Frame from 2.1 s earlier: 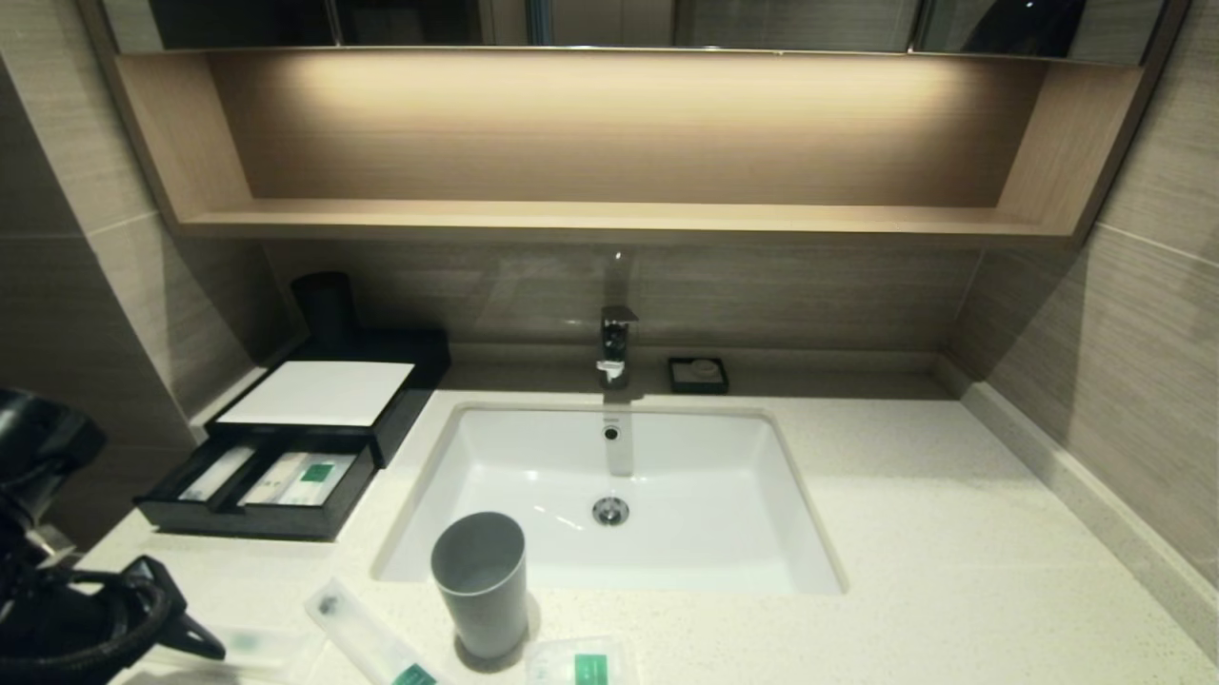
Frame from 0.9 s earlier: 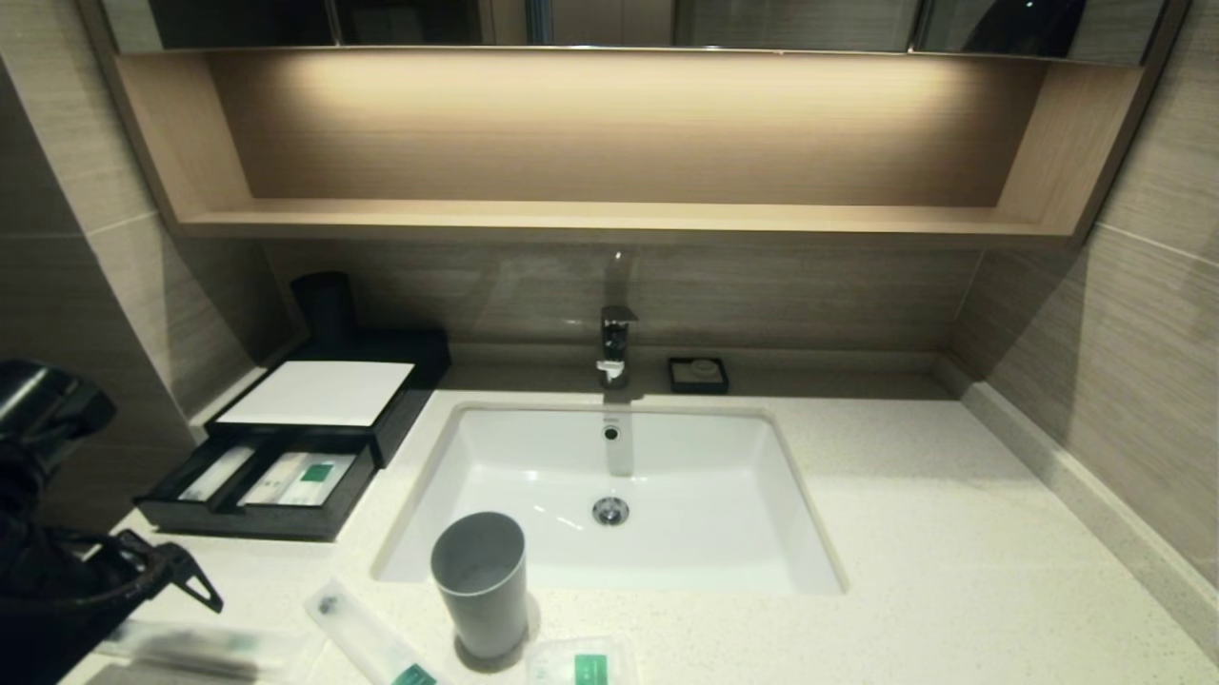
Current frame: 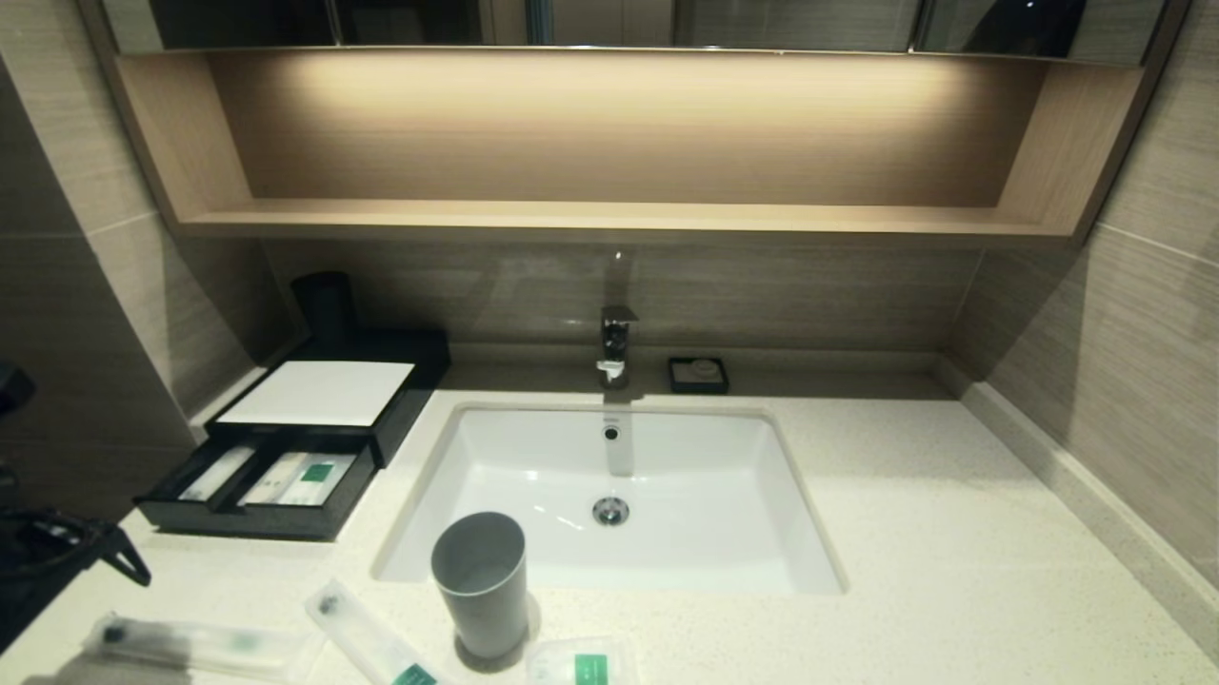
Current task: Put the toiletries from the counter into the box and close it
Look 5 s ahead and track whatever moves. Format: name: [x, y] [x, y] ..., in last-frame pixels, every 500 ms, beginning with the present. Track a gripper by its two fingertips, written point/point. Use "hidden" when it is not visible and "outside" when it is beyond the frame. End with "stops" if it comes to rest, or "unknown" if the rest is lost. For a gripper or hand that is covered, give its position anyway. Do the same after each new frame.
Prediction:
robot's left gripper: outside/[143, 584] outside/[182, 584] outside/[235, 577] outside/[281, 582] outside/[279, 600] outside/[272, 625] outside/[272, 632] outside/[268, 644] outside/[269, 648] outside/[269, 657] outside/[264, 648]

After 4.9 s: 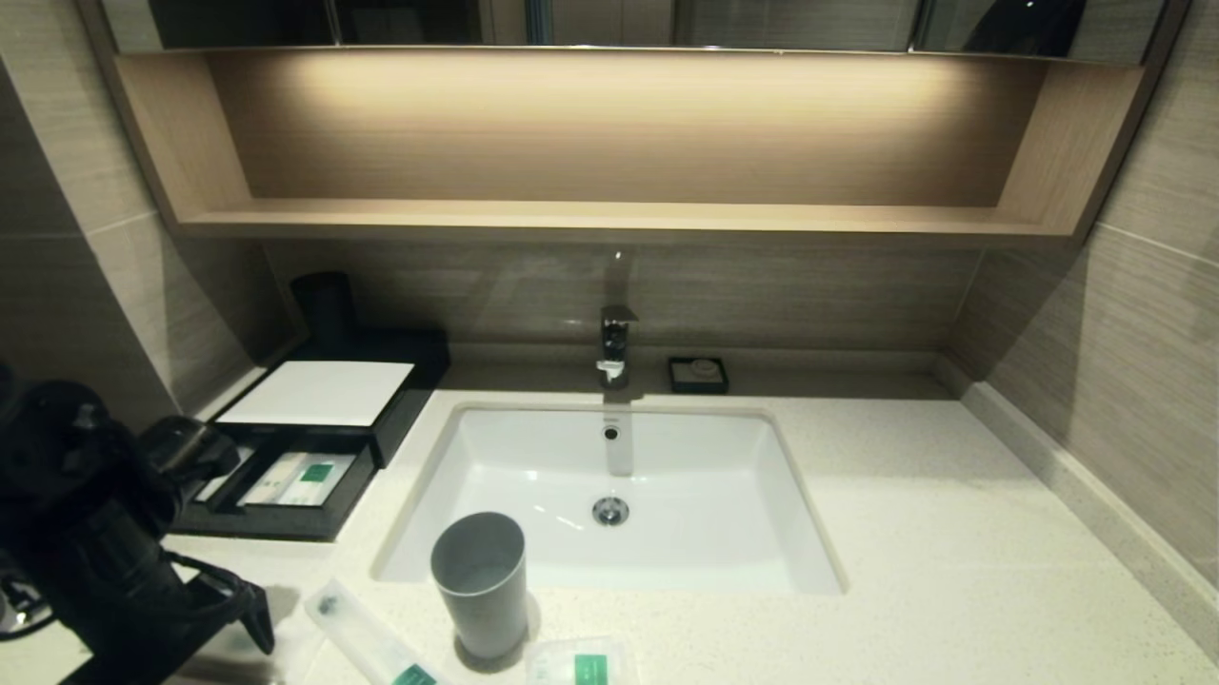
robot's left gripper: outside/[266, 650] outside/[264, 642] outside/[265, 644] outside/[261, 648] outside/[260, 652] outside/[261, 643] outside/[258, 648] outside/[254, 637] outside/[255, 606] outside/[277, 586] outside/[271, 570]

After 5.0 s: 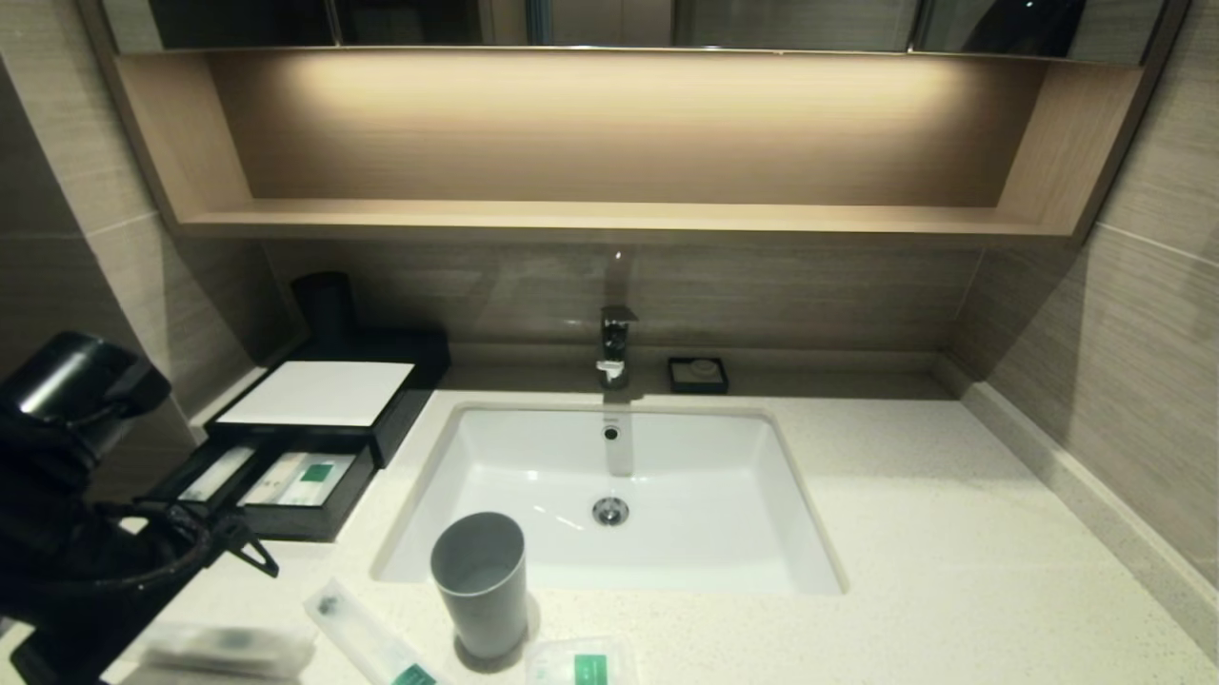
robot's left gripper: outside/[271, 570] outside/[264, 563] outside/[236, 600] outside/[230, 603] outside/[228, 618] outside/[208, 632] outside/[209, 636] outside/[217, 626] outside/[226, 629] outside/[236, 617] outside/[242, 603]

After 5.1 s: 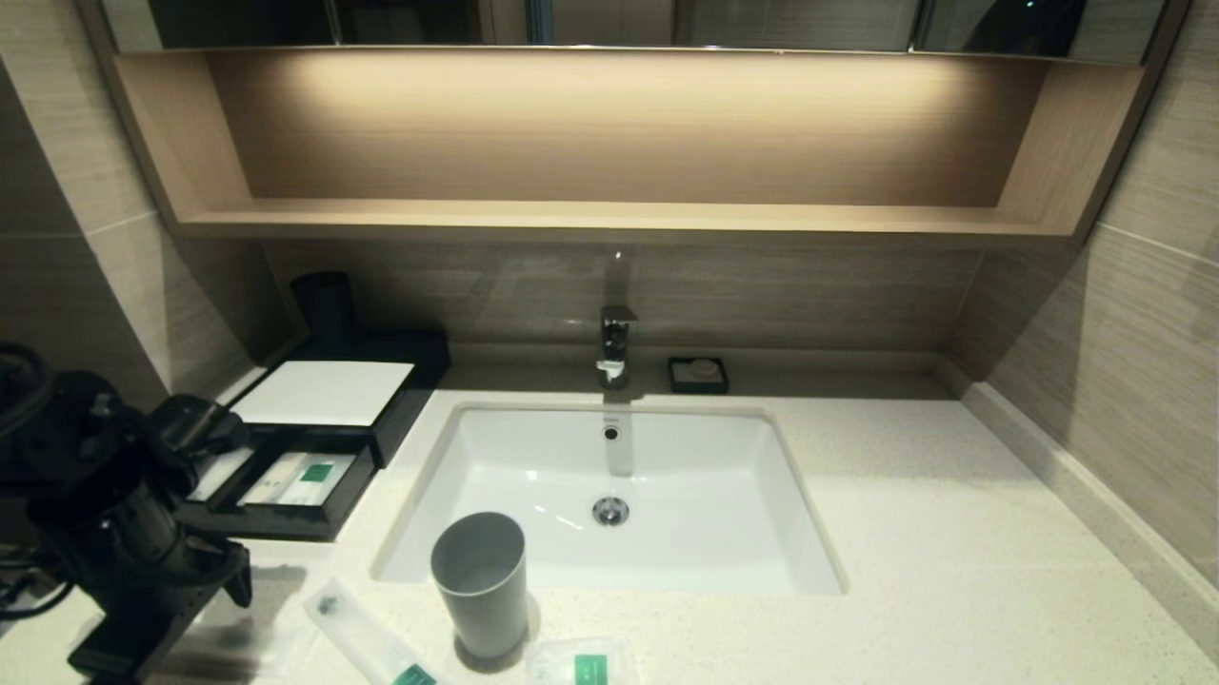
wrapped toothbrush packet: [202, 647] [202, 647] [202, 647] [202, 647] [202, 647] [202, 647] [202, 647] [202, 647] [202, 647] [202, 645] [206, 618]
robot's left gripper: outside/[242, 602] outside/[254, 588] outside/[261, 580] outside/[262, 583] outside/[263, 583] outside/[265, 584] outside/[267, 582] outside/[266, 584] outside/[265, 582] [187, 680]/[255, 592] [222, 635]/[224, 632]

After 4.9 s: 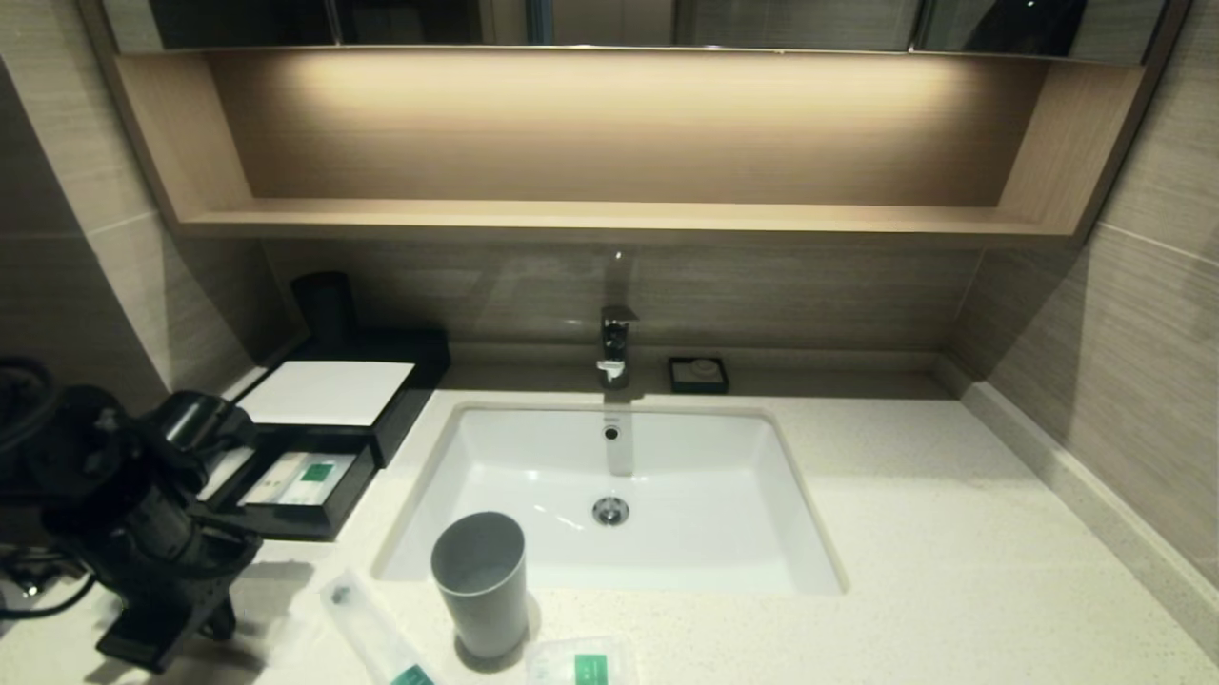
wrapped toothbrush packet: [206, 618] [206, 618] [187, 603] [166, 587] [142, 563] [142, 551] [156, 582] [171, 613] [183, 616] [194, 625] [196, 629]
robot's left gripper: [219, 638]/[227, 629] [222, 635]/[224, 632] [213, 631]/[215, 628] [184, 613]/[187, 610] [167, 592]/[169, 589] [167, 574]/[169, 571] [169, 607]/[172, 604] [181, 636]/[183, 632] [192, 626]/[194, 623] [180, 647]/[218, 601] [161, 680]/[235, 590]

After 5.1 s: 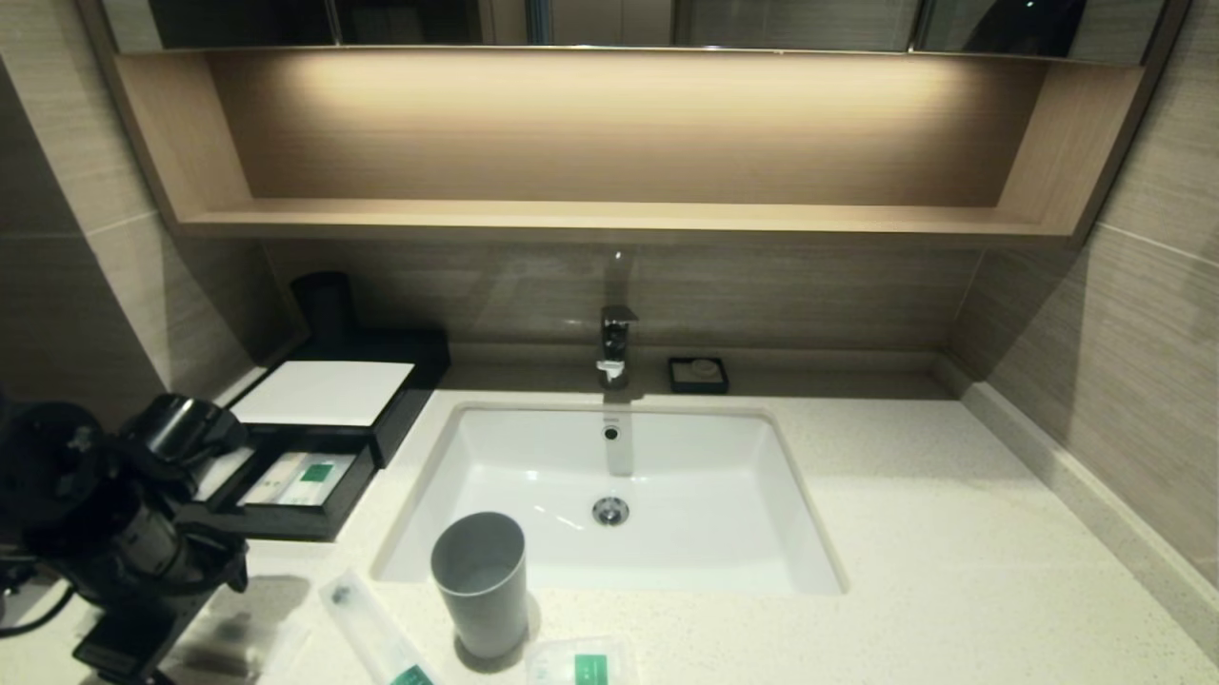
wrapped toothbrush packet: [196, 630] [196, 630] [196, 630] [196, 630] [196, 630] [197, 628] [198, 627] [191, 617] [170, 599] [129, 567] [98, 514]
robot's left gripper: [159, 683]/[237, 588] [163, 682]/[248, 575] [165, 683]/[253, 575] outside/[255, 579] outside/[257, 579] outside/[257, 581] [201, 649]/[229, 616] [210, 633]/[217, 625] [188, 604]/[195, 595] [149, 572]/[158, 563] [113, 517]/[124, 510]

